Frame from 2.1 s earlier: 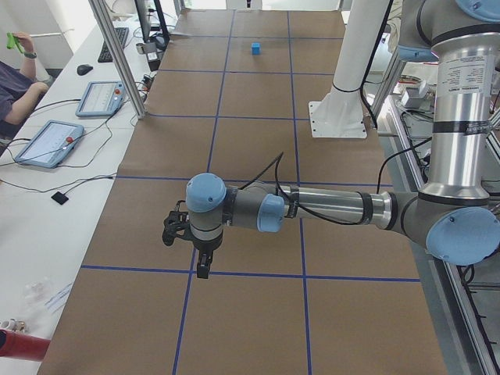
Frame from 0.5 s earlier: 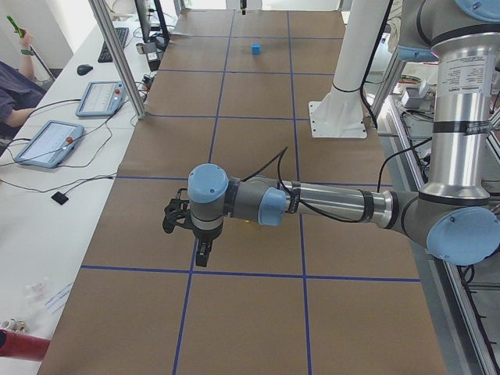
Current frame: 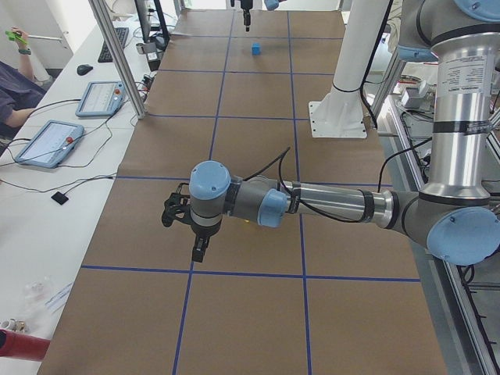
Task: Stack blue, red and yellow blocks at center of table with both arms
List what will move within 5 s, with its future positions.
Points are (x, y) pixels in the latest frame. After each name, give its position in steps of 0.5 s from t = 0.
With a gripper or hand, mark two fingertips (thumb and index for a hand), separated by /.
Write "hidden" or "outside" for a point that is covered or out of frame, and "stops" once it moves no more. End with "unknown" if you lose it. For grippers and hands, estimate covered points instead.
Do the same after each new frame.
blue block: (255, 48) (255, 48) (255, 48) (255, 48) (255, 48) (254, 46) (248, 60) (240, 82) (238, 99) (241, 109) (241, 113)
green-handled reacher stick: (34, 37) (36, 41) (36, 42) (36, 41) (36, 39) (33, 45) (32, 44) (33, 42) (30, 45) (26, 50) (26, 50)
robot's left gripper: (200, 257)/(208, 230) (200, 257)/(208, 230) (200, 257)/(208, 230) (200, 258)/(208, 231) (200, 259)/(209, 231) (200, 259)/(209, 231) (197, 251)/(206, 225) (194, 244)/(204, 219) stops
robot's right gripper: (249, 34)/(247, 28) (252, 42)/(250, 36) (254, 47)/(253, 41) (256, 51)/(255, 44) (257, 52)/(256, 46) (256, 52)/(256, 49) (245, 52)/(245, 48) (239, 81)/(239, 75) (239, 110)/(239, 104) (242, 116)/(242, 109) (243, 119)/(244, 112)

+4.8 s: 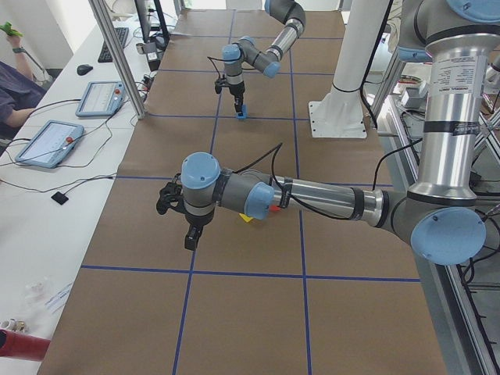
red block: (274, 202) (274, 202) (274, 202) (274, 202) (274, 202) (274, 202) (274, 202) (274, 202) (274, 202) (275, 192) (276, 182)
green-handled reacher stick: (24, 52) (28, 48) (31, 44) (33, 44) (34, 46) (33, 46) (33, 46) (32, 44) (24, 29) (25, 35) (25, 41)
robot's left gripper: (194, 245)/(204, 220) (193, 245)/(203, 219) (190, 238)/(200, 212) (214, 199)/(217, 176) (249, 199)/(249, 177) (265, 200)/(265, 181) (272, 199)/(271, 181) (271, 204)/(272, 187) (271, 209)/(273, 192) (271, 207)/(273, 191) (273, 202)/(274, 192)
robot's right gripper: (242, 118)/(243, 112) (242, 119)/(243, 112) (238, 113)/(240, 103) (229, 78)/(231, 69) (225, 55)/(225, 48) (225, 51)/(225, 43) stops

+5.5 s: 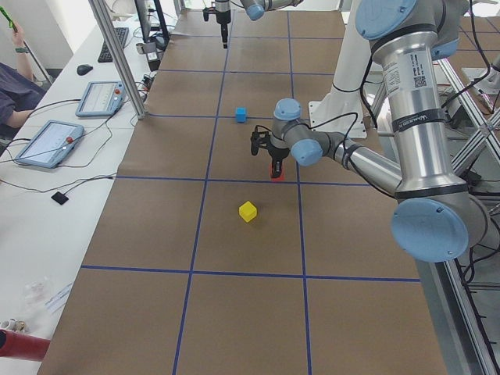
red block: (277, 173) (264, 141) (250, 110) (241, 91) (240, 96) (240, 101) (239, 104) stops
green-handled reacher stick: (26, 46) (26, 46) (27, 47) (28, 47) (29, 46) (31, 46) (31, 47) (31, 48) (31, 49) (33, 46) (35, 43)
robot's left gripper: (273, 177)/(273, 167) (253, 128)/(253, 119) (243, 95)/(244, 88) (235, 97)/(236, 90) (236, 103)/(236, 96) (237, 107)/(238, 100) (236, 107)/(237, 101) stops
robot's right gripper: (227, 51)/(226, 43) (225, 47)/(225, 39) (226, 31)/(225, 24) (233, 17)/(232, 11) stops

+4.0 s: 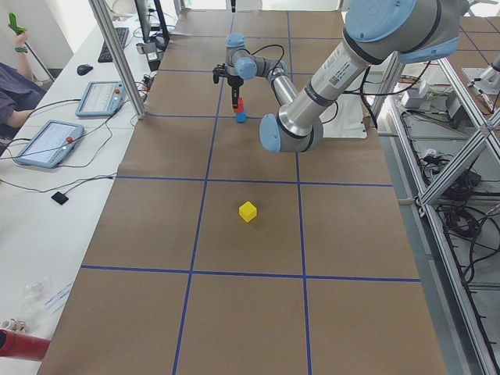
robot's left gripper: (236, 109)/(236, 103) (236, 109)/(236, 102) (236, 111)/(237, 104) (237, 110)/(238, 104) (238, 110)/(238, 103) (238, 111)/(239, 101) (237, 102)/(239, 90) (229, 139)/(236, 127) (232, 187)/(243, 173) (235, 203)/(249, 189) (236, 209)/(250, 195)

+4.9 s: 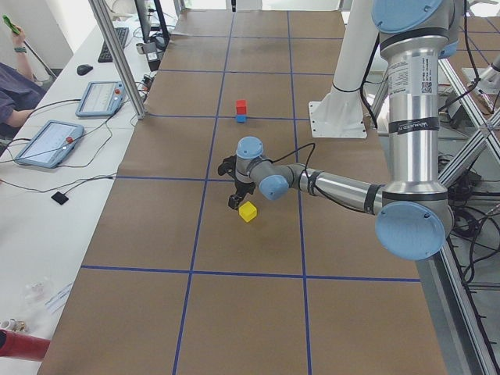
yellow block: (248, 212) (248, 212) (248, 212) (248, 212) (248, 209) (250, 197) (250, 180) (242, 129) (241, 84) (242, 87) (242, 91)
robot's left gripper: (236, 209)/(250, 195) (236, 211)/(250, 197) (237, 216)/(250, 202) (238, 219)/(251, 204) (241, 218)/(253, 204) (247, 211)/(255, 202) (245, 183)/(251, 174) (236, 121)/(240, 113) (240, 89)/(240, 82) (240, 91)/(240, 84) (241, 96)/(240, 89)

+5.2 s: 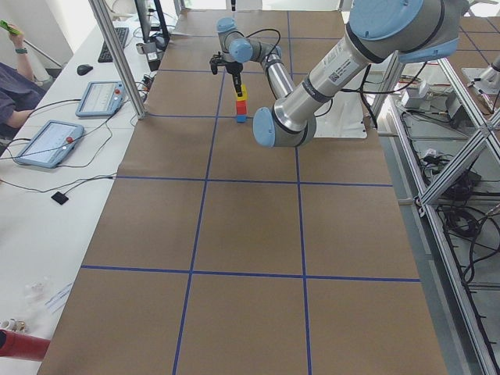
green-handled reacher stick: (30, 45) (22, 38) (14, 30) (11, 29) (10, 31) (9, 33) (12, 30) stops
hand on the left: (10, 32)/(12, 27) (10, 37)/(9, 33) (11, 42)/(7, 40) (10, 41)/(6, 39) (10, 35)/(5, 32) (9, 29)/(5, 25) stops
robot's left gripper: (240, 97)/(240, 91) (238, 99)/(238, 93) (238, 100)/(238, 94) (239, 101)/(238, 95) (240, 103)/(239, 97) (240, 103)/(239, 96) (240, 102)/(240, 96) (241, 102)/(240, 96) (240, 101)/(240, 90) (236, 105)/(237, 91) (217, 172)/(224, 156)

